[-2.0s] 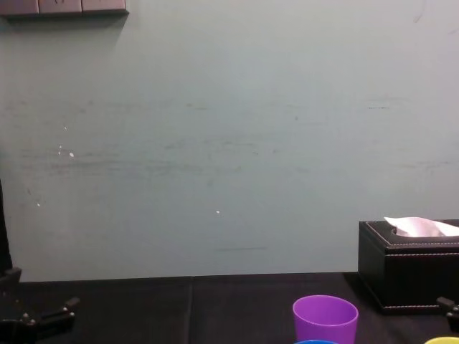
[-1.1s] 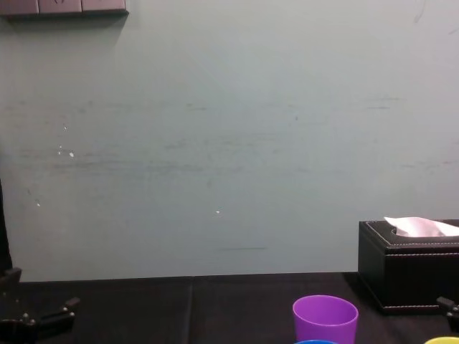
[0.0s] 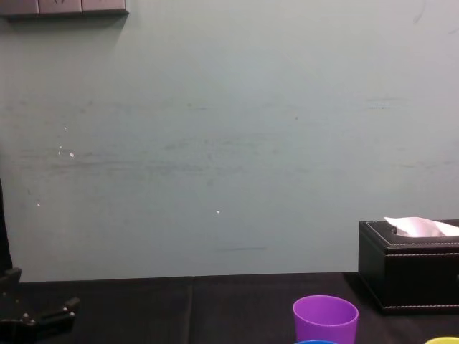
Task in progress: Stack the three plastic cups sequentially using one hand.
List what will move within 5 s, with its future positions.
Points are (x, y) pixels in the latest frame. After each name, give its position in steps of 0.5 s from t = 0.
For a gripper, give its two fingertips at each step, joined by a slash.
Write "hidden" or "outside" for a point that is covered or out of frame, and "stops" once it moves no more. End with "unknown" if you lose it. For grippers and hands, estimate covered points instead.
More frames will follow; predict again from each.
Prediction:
yellow plastic cup: (444, 341) (444, 341) (444, 341) (444, 341) (444, 341) (444, 341) (444, 341) (444, 341) (443, 341) (442, 341) (441, 330)

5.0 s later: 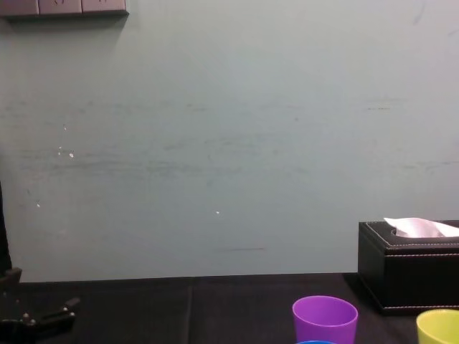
yellow plastic cup: (441, 330) (422, 304) (394, 283) (365, 263) (343, 253) (328, 260) (324, 268) (324, 282) (324, 299) (324, 309) (325, 318)
right gripper: outside (378, 320)/(421, 300) (352, 296)/(393, 277) (327, 271)/(364, 255) (306, 259)/(342, 244) (293, 267)/(328, 250) (289, 275)/(324, 259) (289, 282)/(326, 264) (287, 288)/(327, 268) (291, 279)/(334, 258) (296, 268)/(343, 246)

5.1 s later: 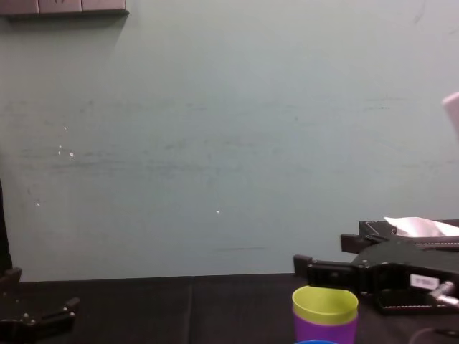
right gripper: (297, 265)/(344, 243) (375, 302)/(408, 277) (438, 332)/(458, 305) outside outside outside outside outside outside outside outside

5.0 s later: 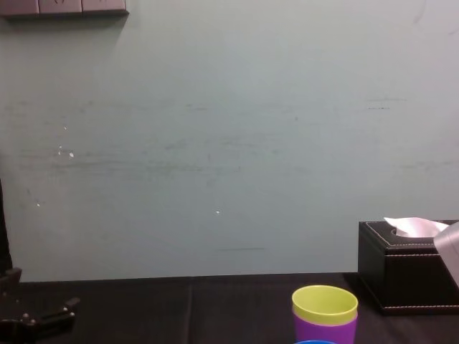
blue plastic cup: (316, 343) (322, 335) (321, 306) (318, 273) (316, 239) (319, 253) (323, 267) (324, 285) (325, 309) (325, 313) (325, 313)
right gripper: outside outside outside outside (279, 239)/(316, 225) (283, 254)/(319, 239) (287, 269)/(323, 252) (287, 274)/(327, 255) (285, 275)/(330, 253) (324, 256)/(377, 240) (362, 252)/(417, 238)

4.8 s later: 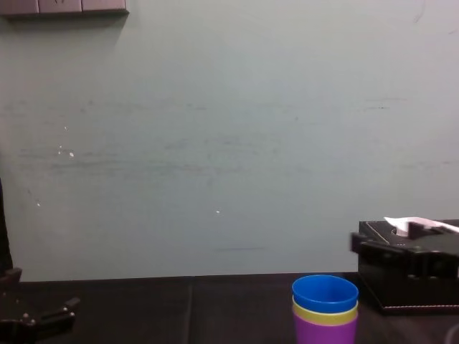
right gripper: (354, 242)/(411, 230) (376, 266)/(427, 250) (398, 290)/(443, 269) (420, 315)/(458, 289) stops

